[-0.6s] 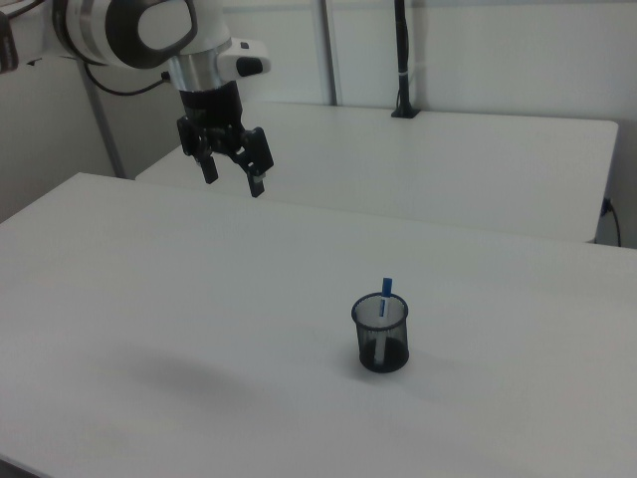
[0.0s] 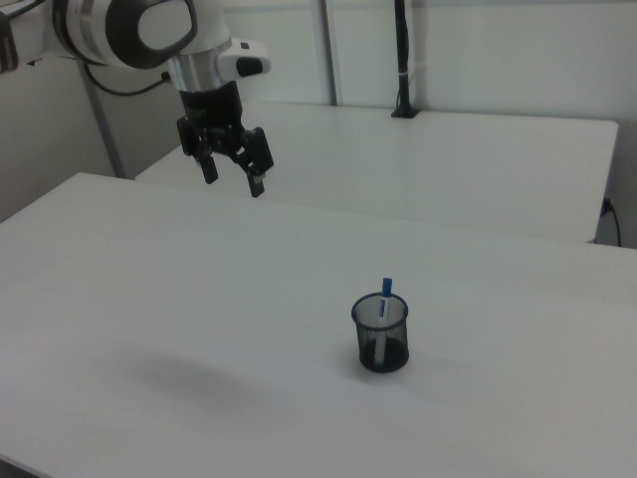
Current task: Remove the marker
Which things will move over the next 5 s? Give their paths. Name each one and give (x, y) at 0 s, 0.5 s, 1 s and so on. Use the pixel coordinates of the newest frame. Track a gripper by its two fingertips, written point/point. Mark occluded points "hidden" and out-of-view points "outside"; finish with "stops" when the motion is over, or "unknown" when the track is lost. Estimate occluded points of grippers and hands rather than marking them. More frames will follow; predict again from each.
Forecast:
blue and white marker: (383, 323) (383, 323) (383, 323) (384, 323) (385, 324) (371, 318) (317, 293) (262, 268) (228, 269) (217, 297) (211, 311)
black mesh pen holder: (381, 333) (381, 333) (381, 333) (383, 333) (386, 333) (385, 335) (377, 340) (369, 345) stops
gripper: (257, 195)/(215, 183) (299, 201)/(248, 195) (386, 238)/(335, 235) (410, 274)/(363, 269) (413, 295)/(376, 289) (398, 289)/(390, 287) (369, 250)/(360, 248) (288, 220)/(278, 218) (236, 243)/(228, 241) (230, 281)/(223, 279) (238, 287)/(218, 280)

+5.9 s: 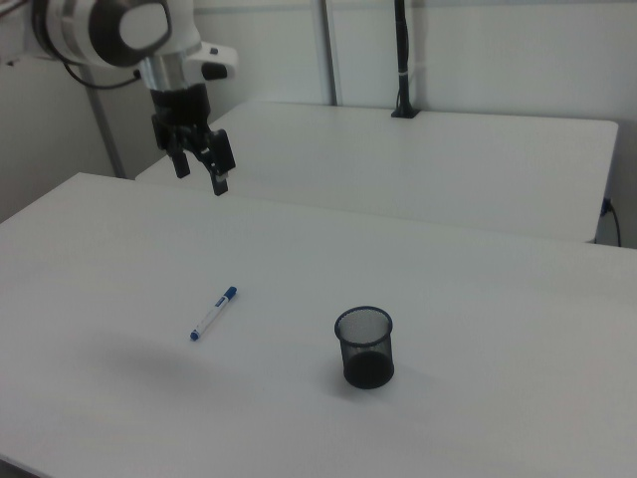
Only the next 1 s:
gripper: (221, 194)/(187, 179) (221, 190)/(183, 173) (251, 192)/(207, 180)

